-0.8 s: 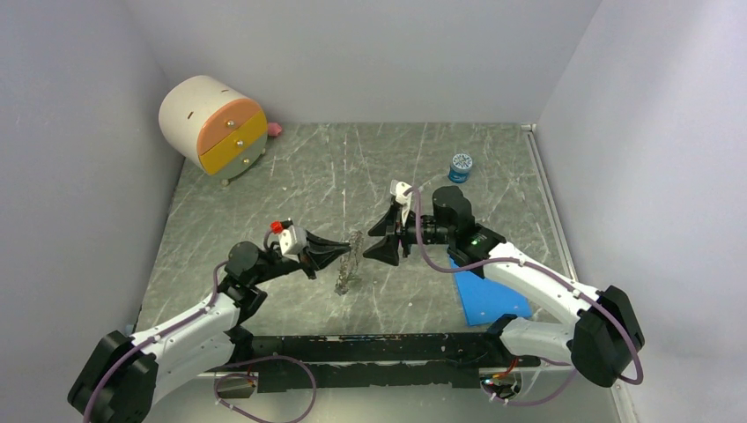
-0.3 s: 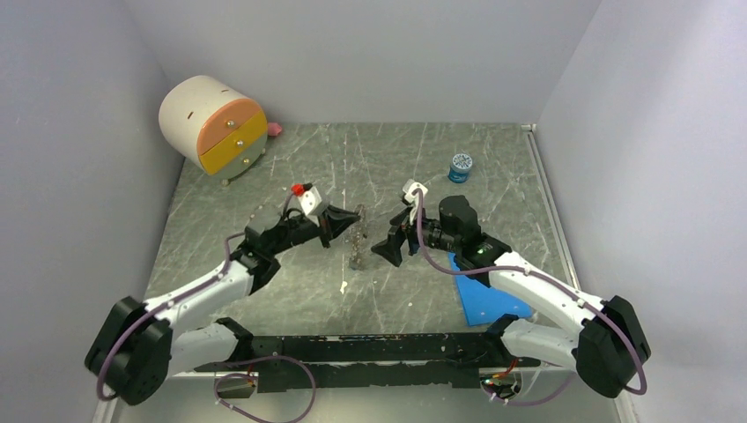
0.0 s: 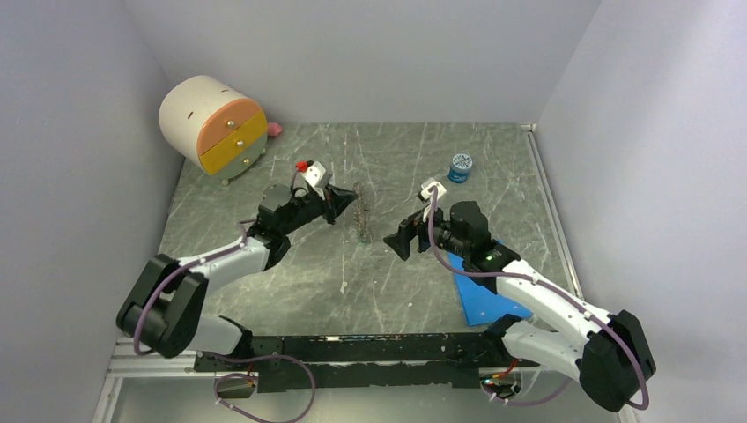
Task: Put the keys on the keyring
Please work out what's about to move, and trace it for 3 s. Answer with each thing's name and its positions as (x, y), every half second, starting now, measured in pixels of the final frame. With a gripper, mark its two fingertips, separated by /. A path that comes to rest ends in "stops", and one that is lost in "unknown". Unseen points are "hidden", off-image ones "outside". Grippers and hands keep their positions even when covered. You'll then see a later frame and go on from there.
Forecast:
metal keyring disc with tagged keys: (363, 214) (343, 214) (333, 227) stops
robot's left gripper: (357, 194)/(357, 194) (334, 211)/(334, 211) (301, 214)/(328, 223) (251, 203)/(280, 200) (237, 207)/(267, 204) (237, 210)/(267, 208) (233, 211)/(262, 209)
robot's right gripper: (385, 238)/(408, 218) (391, 238)/(415, 222) (395, 232)/(420, 218) (452, 204)/(483, 206) (470, 208)/(503, 213) (477, 211)/(509, 218) (479, 205)/(511, 212)

